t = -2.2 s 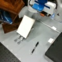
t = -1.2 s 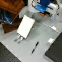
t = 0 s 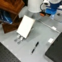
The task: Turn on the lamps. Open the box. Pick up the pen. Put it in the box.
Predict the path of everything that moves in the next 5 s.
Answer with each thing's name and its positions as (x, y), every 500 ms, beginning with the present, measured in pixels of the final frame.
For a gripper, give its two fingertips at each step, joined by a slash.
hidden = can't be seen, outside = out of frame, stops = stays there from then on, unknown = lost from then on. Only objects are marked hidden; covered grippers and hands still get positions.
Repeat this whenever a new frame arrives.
gripper: (50, 13)/(59, 15) (51, 14)/(59, 17) (51, 15)/(59, 17) (53, 16)/(56, 17) (55, 18)/(55, 18) (55, 18)/(55, 18) (54, 20)/(54, 20) (55, 22)/(55, 22) (54, 24)/(54, 24) (53, 26)/(53, 26) (53, 26)/(53, 26)

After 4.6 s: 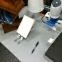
gripper: (53, 26)/(53, 26) (53, 26)/(53, 26) (53, 27)/(53, 27) (53, 27)/(53, 27) (53, 27)/(53, 27) (53, 26)/(53, 26) (55, 23)/(55, 23) (55, 21)/(55, 21) (53, 20)/(56, 22) (51, 18)/(59, 21) (51, 18)/(59, 21)

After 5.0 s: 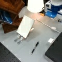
gripper: (51, 18)/(59, 21) (46, 21)/(54, 25) (44, 25)/(51, 29) (42, 28)/(49, 33) (45, 34)/(52, 37) (45, 36)/(52, 38) (46, 38)/(53, 37) (47, 40)/(53, 38) (47, 40)/(52, 38) (48, 40)/(52, 37) (48, 40)/(52, 37)

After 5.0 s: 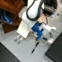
gripper: (48, 40)/(52, 37) (48, 40)/(52, 37) (48, 40)/(52, 38) (50, 40)/(50, 39) (50, 40)/(50, 40) (50, 40)/(50, 39) (48, 40)/(52, 38) (49, 41)/(53, 38) (50, 42)/(55, 39) (50, 42)/(54, 40) (51, 41)/(52, 41)

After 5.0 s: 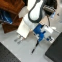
black box lid with white handle: (56, 49) (56, 49) (57, 48) (58, 48) (59, 50) (61, 52) hidden hidden hidden hidden hidden
gripper: (51, 41)/(52, 41) (51, 41)/(52, 41) (53, 38)/(54, 38) (57, 36)/(57, 36) (61, 35)/outside outside outside outside outside outside outside

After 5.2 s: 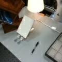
gripper: outside outside outside outside (50, 27)/(61, 28) (43, 23)/(53, 27) (37, 24)/(47, 27) (34, 28)/(44, 30) (32, 33)/(42, 32) (33, 37)/(42, 35) (34, 39)/(43, 36)

